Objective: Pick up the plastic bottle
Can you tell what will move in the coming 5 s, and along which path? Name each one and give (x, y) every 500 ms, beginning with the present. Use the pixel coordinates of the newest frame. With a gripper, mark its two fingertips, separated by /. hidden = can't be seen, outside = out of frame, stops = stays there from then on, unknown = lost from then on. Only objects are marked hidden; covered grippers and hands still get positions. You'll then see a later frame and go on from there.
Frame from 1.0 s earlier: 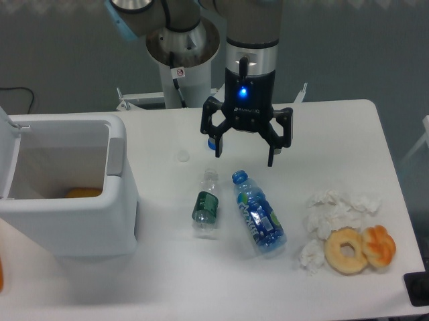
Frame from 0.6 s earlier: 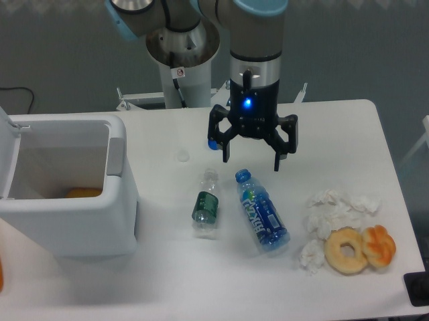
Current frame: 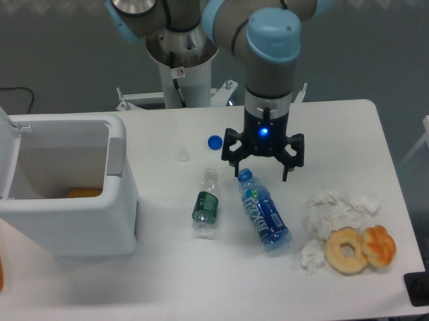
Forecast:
gripper: (279, 178)/(236, 174) (302, 182)/(263, 187) (306, 201)/(271, 210) (301, 210)/(266, 220) (294, 222)/(259, 232) (292, 228)/(258, 238) (291, 230)/(257, 239) (291, 232)/(257, 240) stops

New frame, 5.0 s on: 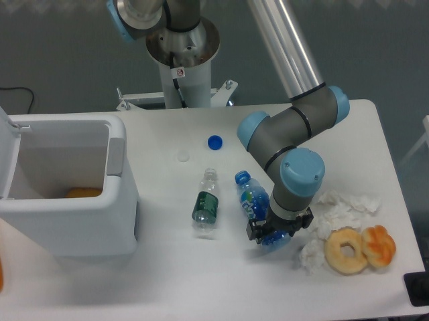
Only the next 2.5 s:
blue plastic bottle: (262, 213) (266, 215) (267, 210) (262, 202) (244, 199) (230, 198)
gripper: (288, 234)/(259, 240) (292, 232)/(263, 238) (295, 227)/(265, 234) (290, 215)/(254, 218) (262, 215)/(224, 209) (246, 221)/(207, 210)

